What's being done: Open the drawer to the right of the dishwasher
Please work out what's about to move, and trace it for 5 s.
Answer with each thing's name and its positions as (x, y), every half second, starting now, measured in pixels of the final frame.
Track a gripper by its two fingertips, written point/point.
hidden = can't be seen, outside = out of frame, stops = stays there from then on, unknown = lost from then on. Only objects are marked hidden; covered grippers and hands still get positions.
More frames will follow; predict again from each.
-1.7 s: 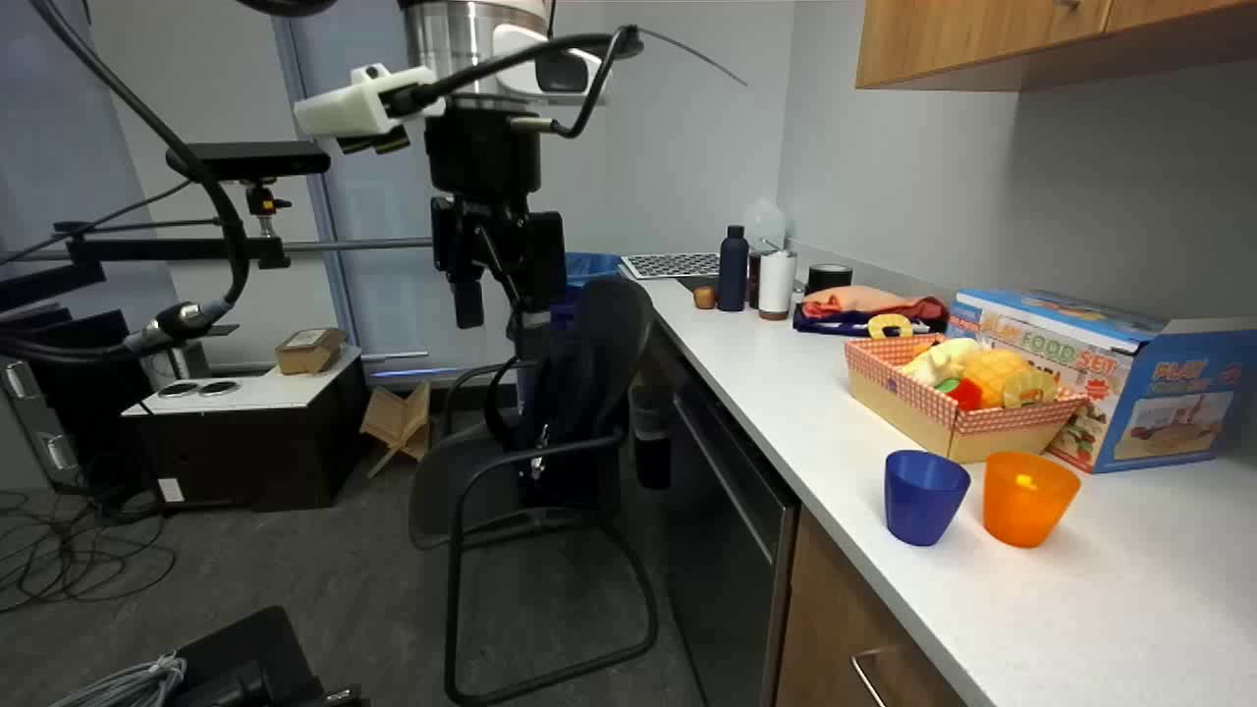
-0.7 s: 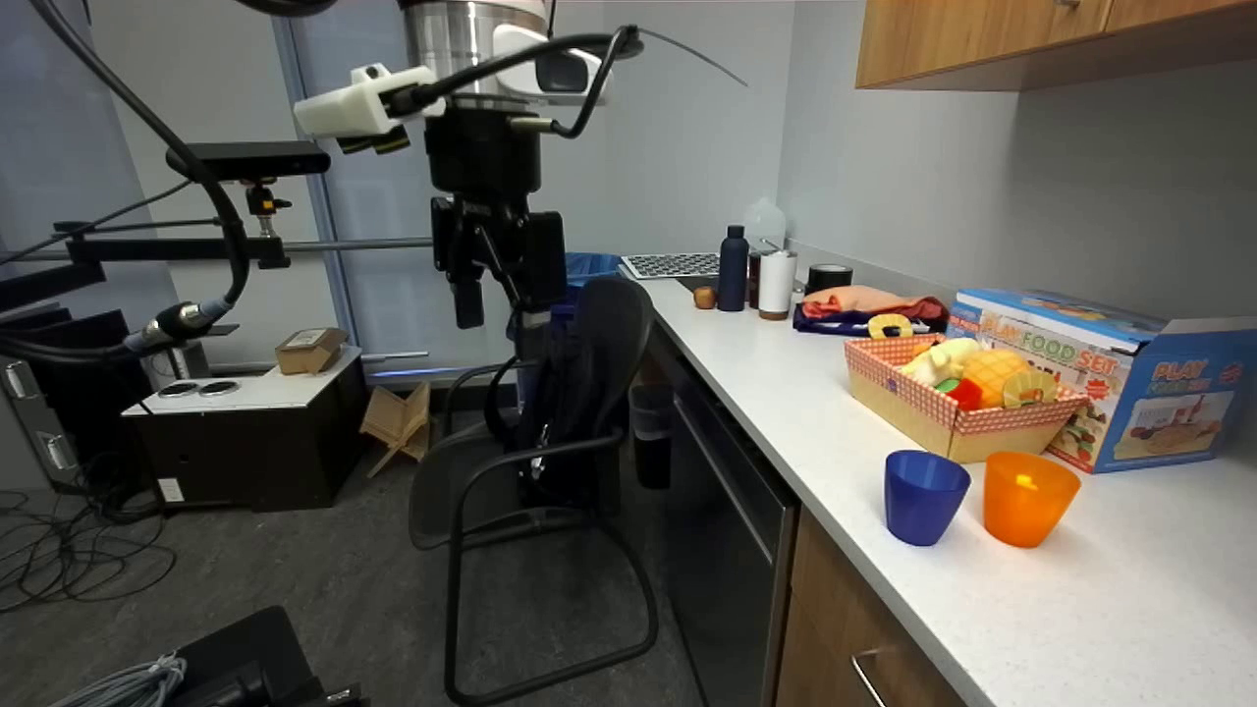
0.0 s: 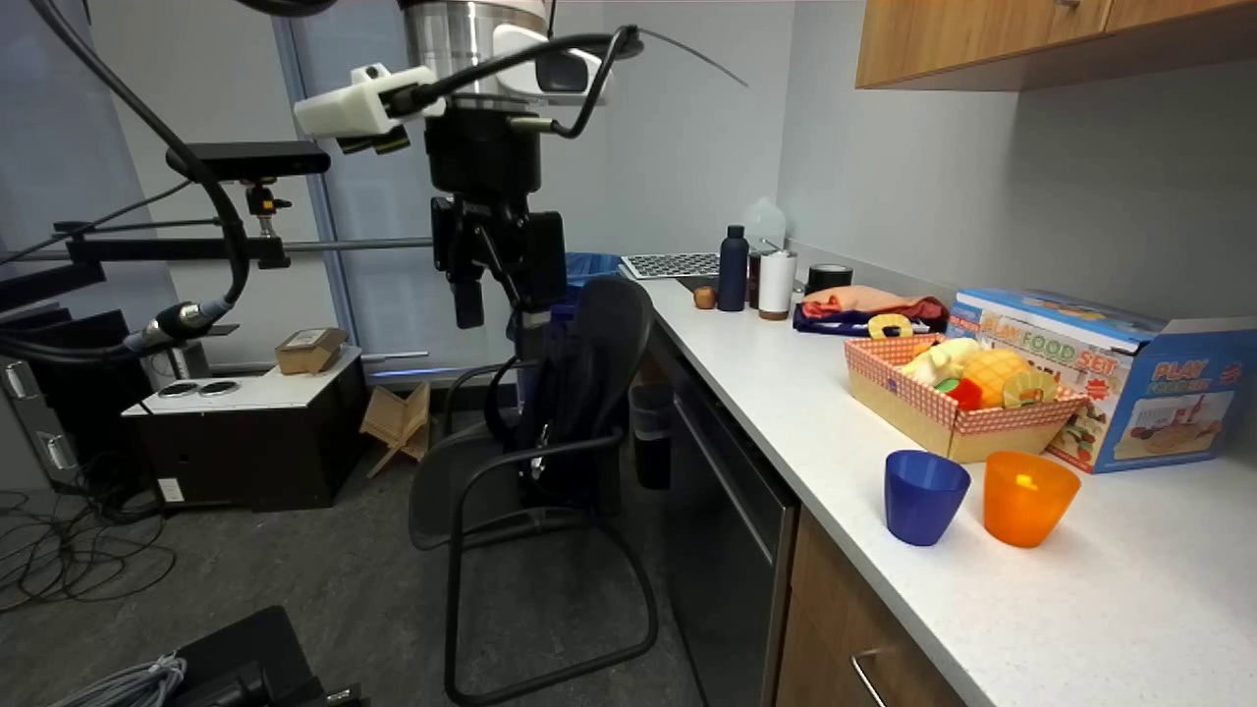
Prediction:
gripper: (529, 355)/(474, 327) (534, 363)/(479, 333) (537, 375)/(483, 344) (581, 416)/(523, 381) (611, 447)/(543, 416) (609, 446)/(540, 416) (662, 471)/(578, 444) (842, 555)/(736, 522) (858, 583)/(752, 549) (860, 580)/(753, 547) (863, 557)/(758, 534)

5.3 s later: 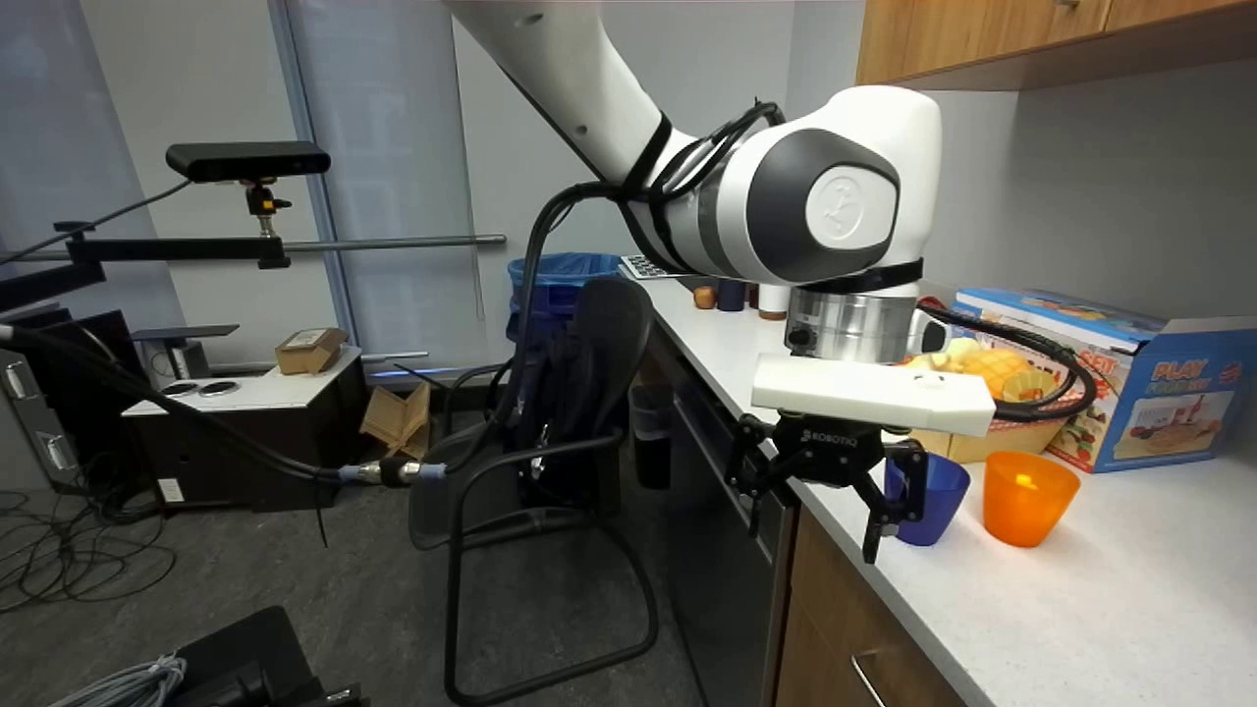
gripper: (863, 557)/(758, 534) (840, 578)/(741, 553) (801, 615)/(711, 594) (814, 684)/(721, 668) (861, 700)/(765, 697) (872, 672)/(781, 679) (882, 694)/(793, 700) (884, 701)/(796, 705) (880, 700)/(791, 695) (874, 697)/(786, 683) (832, 679)/(749, 660)

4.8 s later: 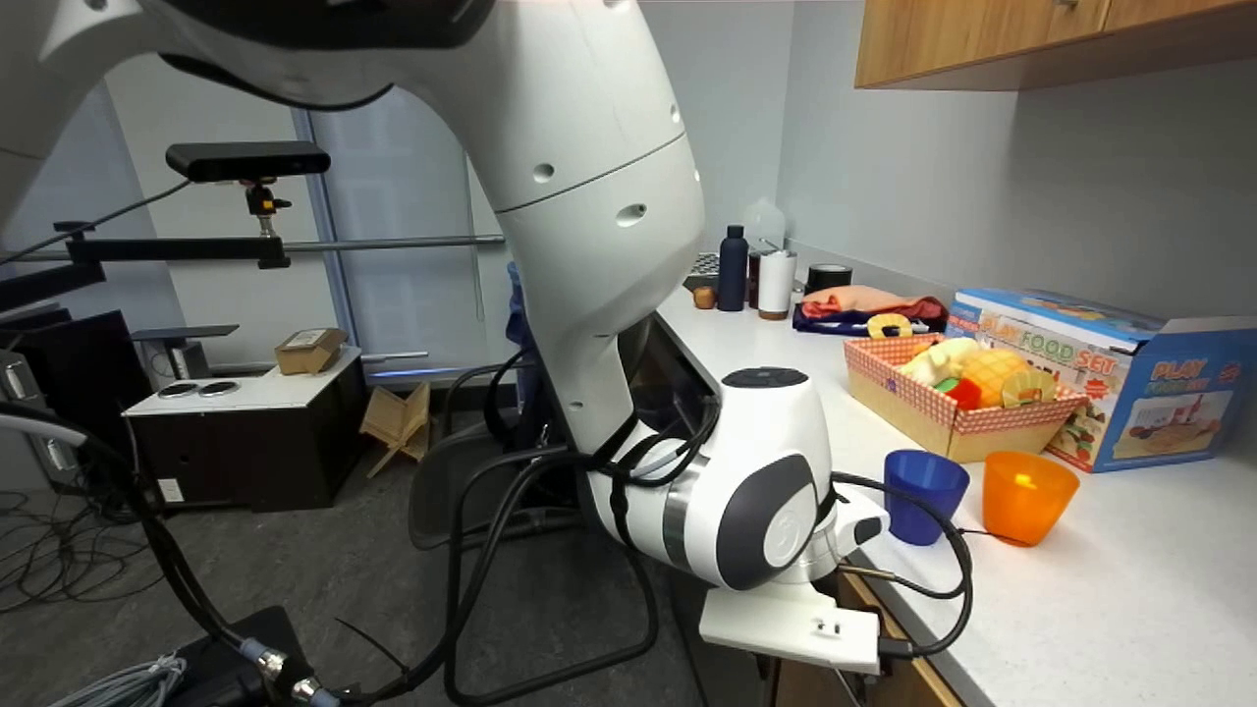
gripper: (857, 694)/(769, 674) (759, 664)/(685, 643) (733, 660)/(659, 641) (821, 646)/(728, 643) (888, 608)/(788, 612) (890, 613)/(790, 611) (907, 651)/(806, 642) (911, 659)/(810, 646) (888, 653)/(792, 638) (879, 647)/(785, 630) (861, 637)/(771, 613)

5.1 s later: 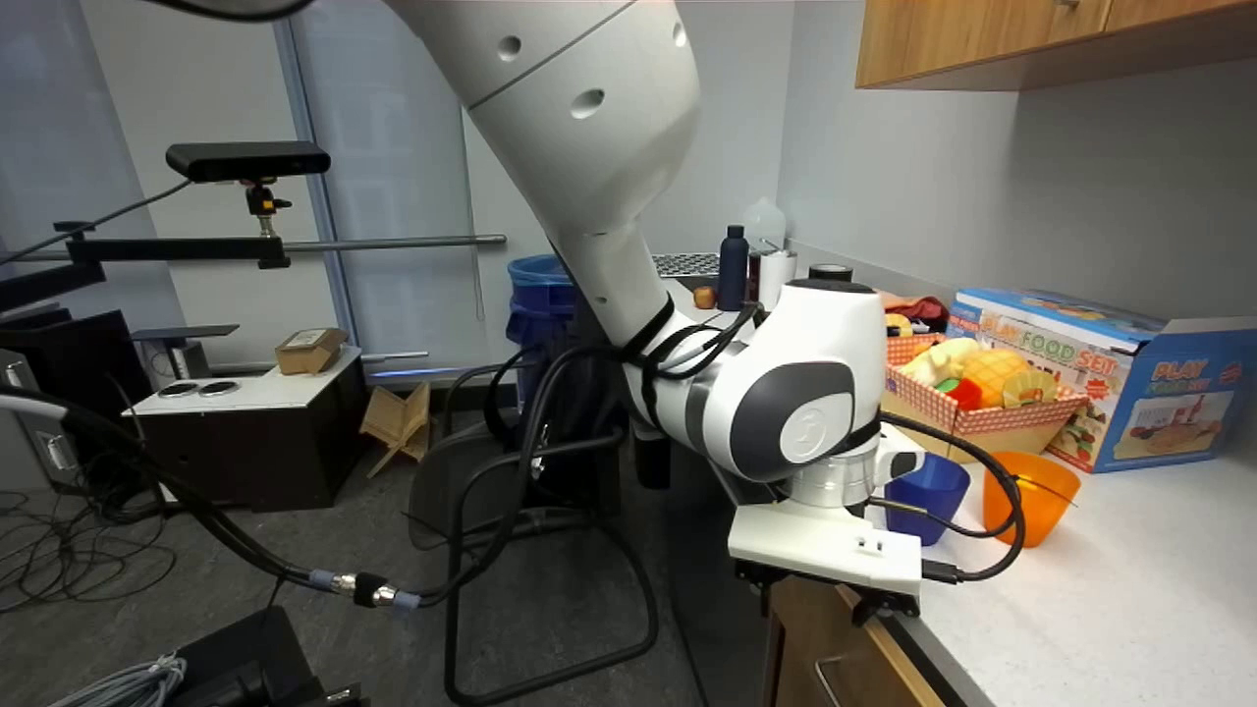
gripper: (860, 637)/(770, 613) (850, 672)/(758, 647) (852, 669)/(756, 652) (883, 634)/(786, 633) (883, 627)/(788, 628) (881, 627)/(790, 628) (871, 615)/(783, 617) (873, 617)/(786, 620) (859, 608)/(773, 601) (778, 607)/(704, 588) (770, 623)/(695, 600)

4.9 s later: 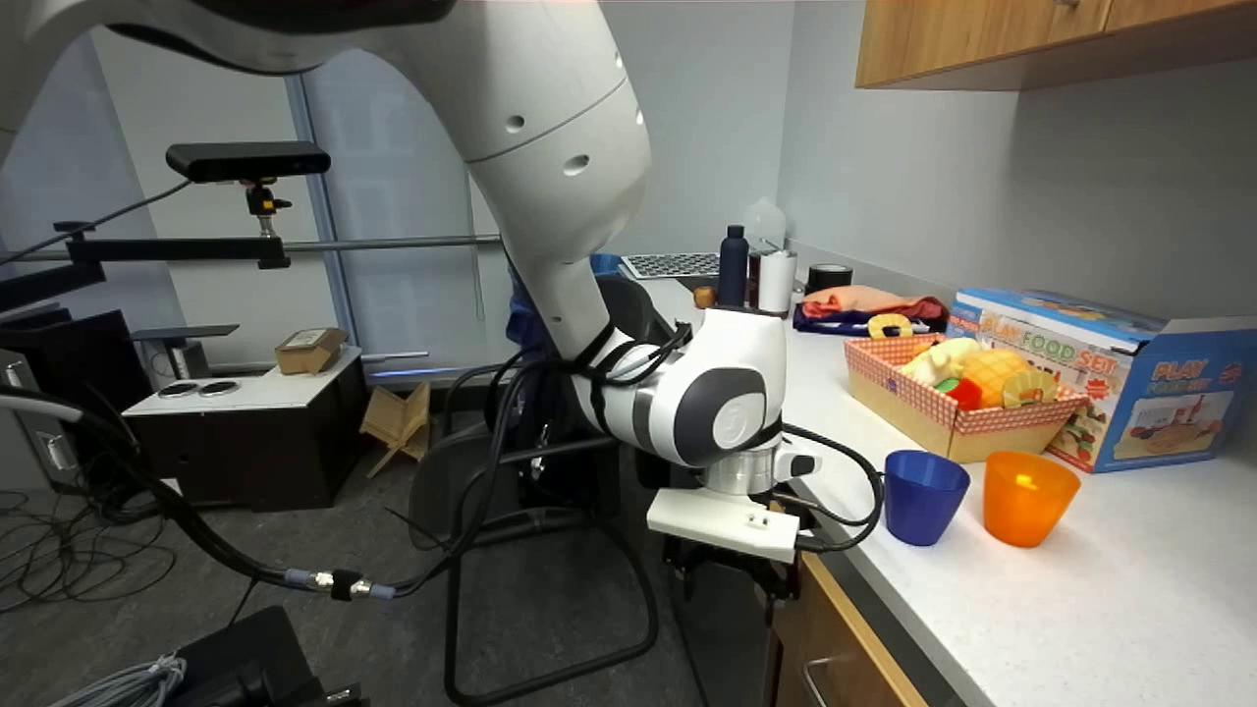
wooden drawer with metal handle: (837, 640) (837, 640) (837, 640) (837, 640) (837, 640) (837, 640) (835, 640) (823, 638) (806, 635) (783, 634) (759, 634)
gripper: (766, 620)/(693, 597) (796, 612)/(715, 595) (833, 594)/(749, 590) (850, 585)/(764, 584) (850, 591)/(765, 590) (857, 602)/(772, 601) (853, 604)/(769, 600) (814, 593)/(735, 580) (774, 612)/(698, 590) (716, 618)/(643, 588) (649, 624)/(580, 583)

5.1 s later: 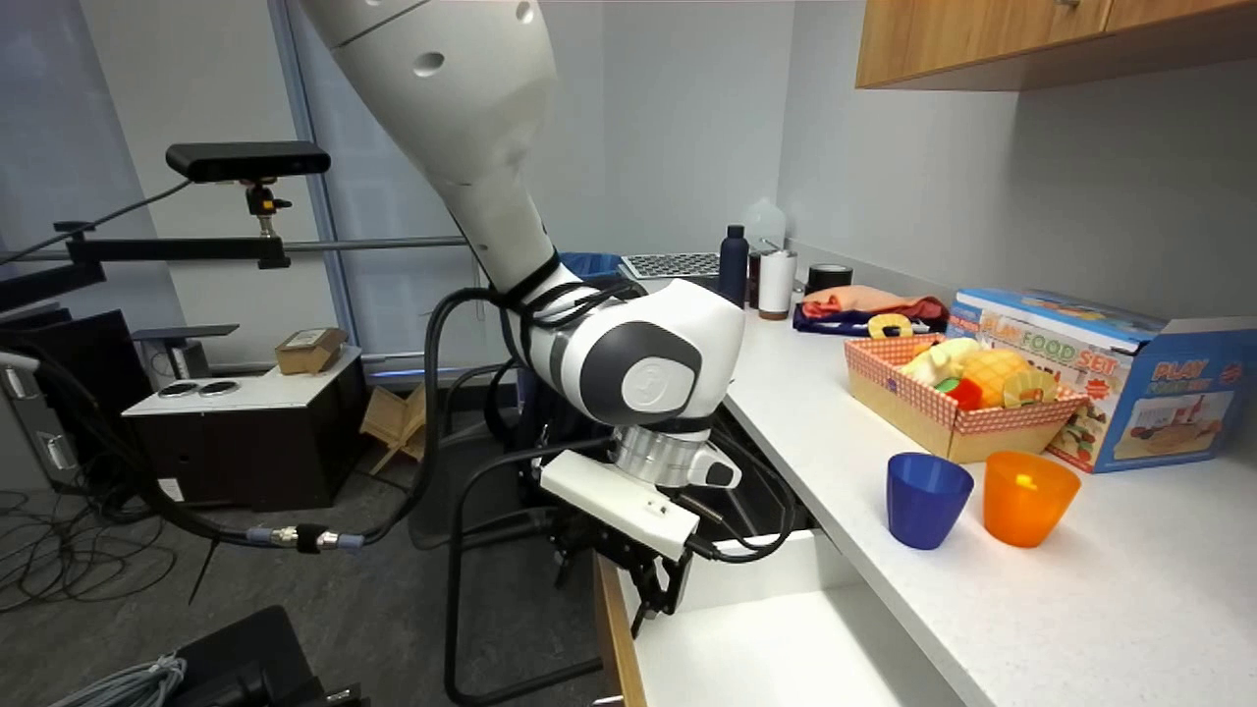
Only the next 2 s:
gripper: (633, 630)/(565, 586) (622, 636)/(553, 589) (669, 624)/(587, 576) (735, 591)/(647, 545) (770, 588)/(682, 544)

